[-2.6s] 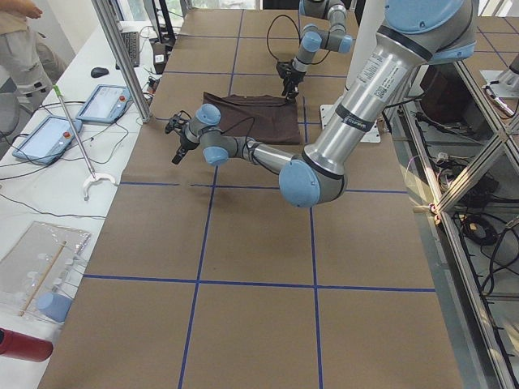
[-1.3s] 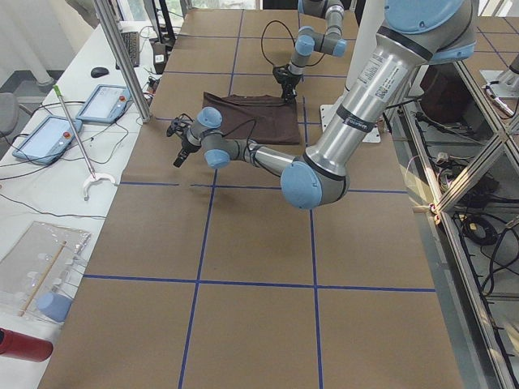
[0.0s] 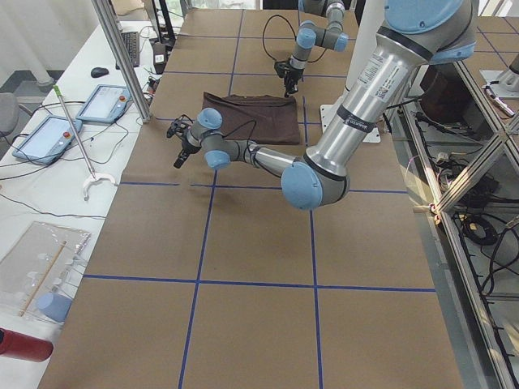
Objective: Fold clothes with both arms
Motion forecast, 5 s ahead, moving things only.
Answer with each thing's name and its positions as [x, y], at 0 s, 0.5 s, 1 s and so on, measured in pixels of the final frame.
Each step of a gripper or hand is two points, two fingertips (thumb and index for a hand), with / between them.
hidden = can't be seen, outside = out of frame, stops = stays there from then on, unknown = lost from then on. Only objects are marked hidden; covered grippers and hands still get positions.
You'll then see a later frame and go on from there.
robot's left gripper: [176, 167]/[186, 152] [177, 168]/[186, 154] [177, 169]/[186, 155] [177, 169]/[186, 155] [177, 169]/[187, 155] [178, 169]/[188, 155] [184, 159]/[193, 145] [226, 147]/[231, 129] [274, 141]/[272, 124] [289, 141]/[286, 130] [289, 143]/[286, 132]
robot's right gripper: [287, 98]/[287, 98] [289, 104]/[285, 98] [290, 105]/[288, 101] [289, 102]/[289, 102] [288, 97]/[288, 97] [291, 95]/[291, 95] [288, 94]/[286, 86] [284, 85]/[283, 79] [282, 82]/[282, 77] stops

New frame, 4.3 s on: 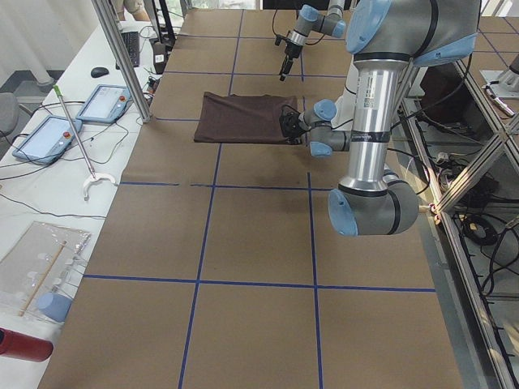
hand on the right: outside outside outside outside outside outside [77, 16]/[82, 19] [64, 21]/[69, 24] [50, 26]/[56, 29] [45, 31]/[51, 35] [43, 36]/[49, 41]
robot's left gripper: [285, 141]/[283, 129] [289, 142]/[286, 131] [291, 144]/[288, 133] [294, 143]/[291, 132] [298, 141]/[295, 130] [298, 139]/[296, 131] [298, 140]/[296, 133] [297, 137]/[296, 136] stops
robot's right gripper: [281, 82]/[281, 77] [281, 81]/[280, 76] [281, 81]/[280, 76] [281, 81]/[280, 76] [281, 81]/[280, 76] [281, 81]/[280, 76] [280, 81]/[280, 76] [280, 82]/[281, 77] [282, 88]/[288, 85] [287, 99]/[293, 95] [288, 103]/[293, 98]

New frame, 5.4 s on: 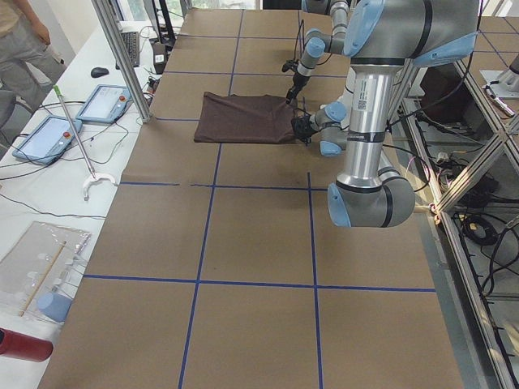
dark brown shirt: [248, 118] [248, 118] [248, 118] [248, 118] [248, 118] [249, 117] [258, 116] [268, 114] [266, 114] [261, 115] [260, 116]
hand on the right: [42, 41]/[48, 45] [59, 37]/[65, 41] [49, 36]/[55, 40] [34, 35]/[41, 39] outside outside outside outside outside outside outside
robot's left gripper: [295, 136]/[295, 135] [295, 135]/[295, 135] [295, 135]/[295, 135] [295, 136]/[295, 135] [295, 135]/[295, 135] [296, 126]/[296, 126] [305, 101]/[305, 100] [303, 100]/[303, 99] [275, 102]/[275, 102] [257, 111]/[256, 110] [246, 121]/[246, 120]
robot's right gripper: [288, 104]/[293, 99] [289, 105]/[294, 100] [289, 108]/[294, 103] [288, 108]/[293, 105] [288, 106]/[289, 105] [289, 96]/[289, 96] [302, 80]/[303, 80] [302, 80]/[302, 80] [288, 81]/[289, 81] [270, 90]/[271, 90] [261, 95]/[262, 94]

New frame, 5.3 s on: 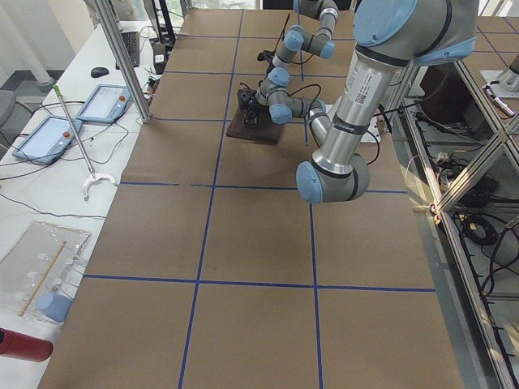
robot's left gripper: [244, 124]/[244, 123] [243, 125]/[242, 123] [240, 126]/[242, 110] [241, 128]/[242, 111] [241, 130]/[242, 113] [240, 134]/[242, 118] [238, 139]/[240, 124] [231, 144]/[233, 130] [216, 150]/[218, 136] [213, 145]/[217, 131] [209, 157]/[220, 143]
robot's right gripper: [261, 96]/[261, 96] [259, 100]/[262, 99] [258, 103]/[264, 96] [255, 108]/[259, 98] [239, 101]/[242, 88] [226, 86]/[229, 74] [224, 80]/[227, 69] [225, 79]/[227, 68] [225, 79]/[227, 68] [229, 75]/[231, 65] [239, 47]/[239, 37]

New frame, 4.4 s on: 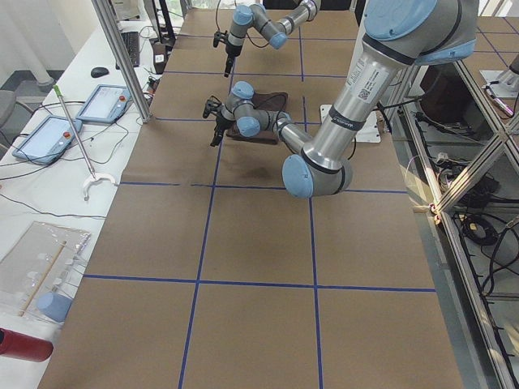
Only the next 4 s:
hand on the left: outside outside outside outside [31, 6]/[36, 11] [30, 12]/[35, 17] [28, 22]/[33, 26] [27, 30]/[31, 34] [25, 32]/[30, 37]
hand on the right: outside outside outside outside [27, 2]/[24, 7] [28, 9]/[27, 15] [29, 19]/[31, 25] [30, 27]/[34, 34] [27, 27]/[31, 34]
robot's left gripper: [212, 146]/[216, 132] [211, 151]/[220, 137] [208, 197]/[225, 182] [224, 259]/[236, 235] [244, 283]/[254, 256] [252, 291]/[260, 262] [250, 288]/[260, 260] [258, 286]/[264, 258] [256, 282]/[263, 254]
robot's right gripper: [227, 77]/[229, 67] [237, 53]/[237, 44] [252, 22]/[251, 14] [274, 15]/[276, 7] [277, 10]/[278, 2] [281, 5]/outside stops

